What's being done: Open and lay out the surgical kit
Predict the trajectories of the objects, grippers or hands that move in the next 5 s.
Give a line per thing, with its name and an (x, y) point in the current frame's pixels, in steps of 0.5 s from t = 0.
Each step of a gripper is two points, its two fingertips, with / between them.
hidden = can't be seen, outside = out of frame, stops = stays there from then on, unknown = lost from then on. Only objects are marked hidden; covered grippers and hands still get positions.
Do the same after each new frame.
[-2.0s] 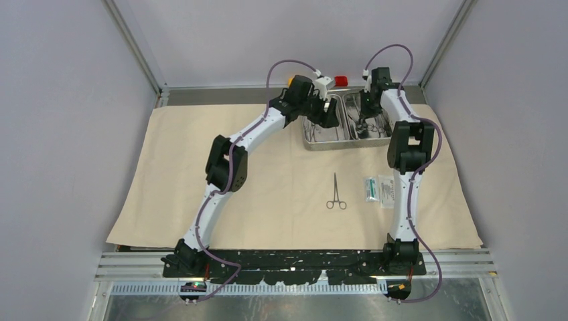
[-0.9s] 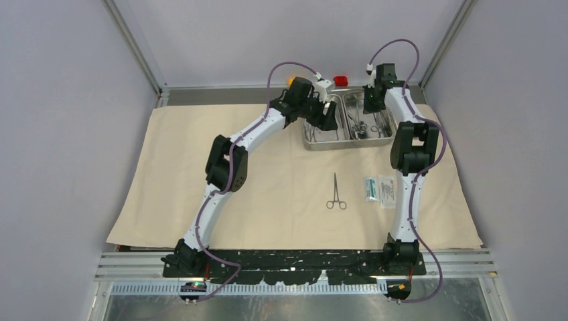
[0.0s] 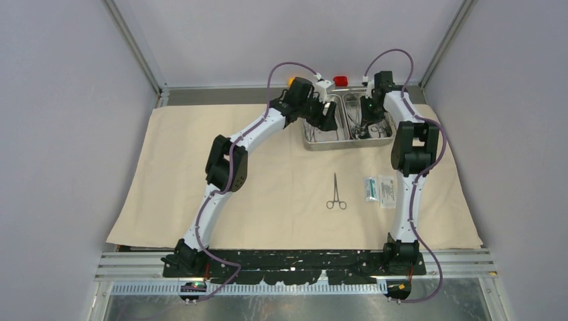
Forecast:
robot's right gripper: (363, 125)/(367, 125) (362, 118)/(368, 119) (357, 110)/(366, 111) (353, 117)/(361, 117) (357, 117)/(360, 117) (362, 117)/(364, 117) (363, 114)/(363, 114) (361, 119)/(362, 119) stops

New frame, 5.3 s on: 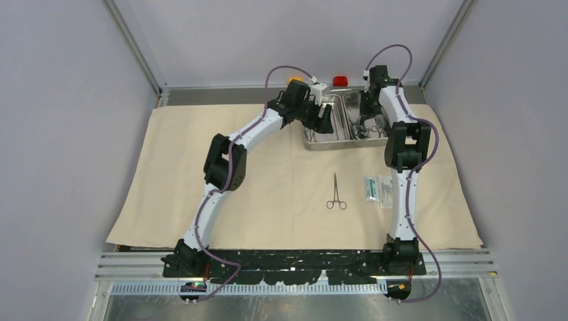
long steel forceps: (361, 121) (368, 108) (367, 107) (357, 122) (329, 156) (318, 178) (317, 184) (316, 185) (315, 188) stops
robot's left gripper: (321, 124)/(333, 131) (322, 124)/(333, 130) (322, 122)/(333, 129) (305, 116)/(318, 122) (281, 118)/(296, 124) (273, 125)/(288, 132) (270, 133)/(286, 140) stops
robot's right gripper: (363, 120)/(363, 120) (369, 109)/(369, 109) (368, 108)/(368, 108) (355, 123)/(355, 123) (330, 160)/(330, 160) (317, 176)/(317, 176) (320, 186)/(320, 186) (318, 185)/(318, 185) (316, 190)/(316, 190) stops

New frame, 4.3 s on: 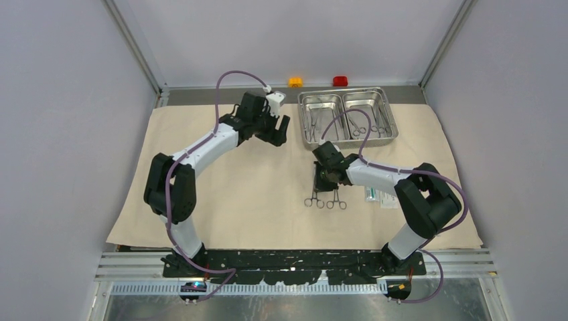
robot's left gripper: (269, 131)/(286, 140) (268, 132)/(285, 140) (267, 132)/(284, 141) (266, 131)/(283, 140) (263, 122)/(284, 133) (258, 123)/(279, 136) (261, 134)/(278, 149) (266, 141)/(281, 155) stops
robot's right gripper: (317, 190)/(317, 190) (317, 190)/(317, 190) (318, 189)/(321, 189) (320, 177)/(329, 178) (345, 129)/(359, 132) (356, 114)/(378, 115) (367, 102)/(381, 101) (371, 119)/(382, 119) (371, 123)/(381, 123) (371, 121)/(375, 121) (370, 119)/(372, 119)

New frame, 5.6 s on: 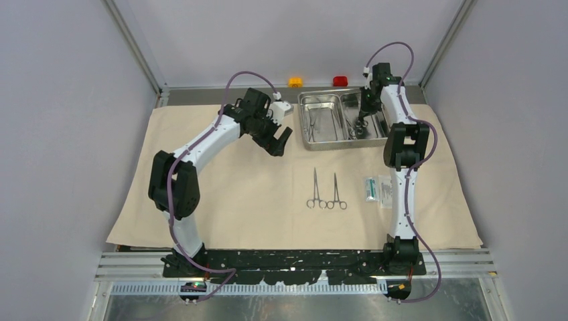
straight steel scissors: (363, 116) (363, 115) (363, 114) (363, 113) (363, 112) (364, 112) (365, 107) (365, 105) (353, 112) (326, 139) (305, 175)
robot's left gripper: (267, 140)/(283, 154) (267, 140)/(283, 154) (267, 139)/(283, 154) (267, 138)/(283, 153) (267, 138)/(282, 153) (266, 139)/(281, 154) (270, 134)/(285, 149) (274, 131)/(289, 146) (277, 131)/(293, 143) (267, 124)/(285, 136) (243, 112)/(265, 122)
robot's right gripper: (361, 117)/(362, 117) (360, 116)/(367, 115) (360, 109)/(367, 109) (359, 103)/(365, 104) (361, 102)/(363, 103) (362, 102)/(363, 102) (364, 95)/(365, 96) (364, 92)/(365, 92) (355, 91)/(356, 91) (324, 121)/(325, 121) (301, 164)/(302, 164)

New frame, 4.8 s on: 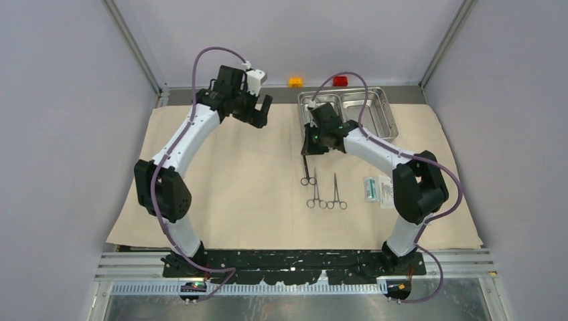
straight steel scissors: (307, 170) (300, 184) (297, 185) (297, 187) (297, 189) stops
robot's right gripper: (304, 153)/(305, 153) (299, 168)/(300, 168) (298, 169)/(299, 169) (298, 171)/(299, 171) (297, 172)/(298, 172) (297, 174)/(298, 174) (297, 175)/(298, 176) (297, 175)/(298, 175) (297, 175)/(298, 175) (295, 175)/(300, 175) (296, 166)/(303, 166)

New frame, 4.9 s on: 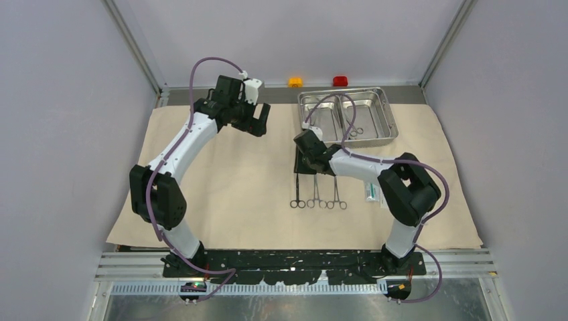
small steel scissors: (353, 127) hidden (353, 127) (353, 127) (353, 127) (354, 125) (357, 123) (365, 120) (366, 116) stops
robot's left gripper: (244, 122)/(266, 131) (244, 121)/(266, 130) (249, 118)/(270, 130) (259, 121)/(275, 135) stops
robot's right gripper: (296, 169)/(303, 169) (325, 133)/(332, 135) (354, 104)/(360, 105) (356, 116)/(362, 115) (351, 125)/(357, 124) (350, 125)/(355, 124) (355, 121)/(357, 120) (364, 118)/(365, 118) (365, 114)/(366, 113) (360, 112)/(367, 111) (358, 106)/(366, 105)

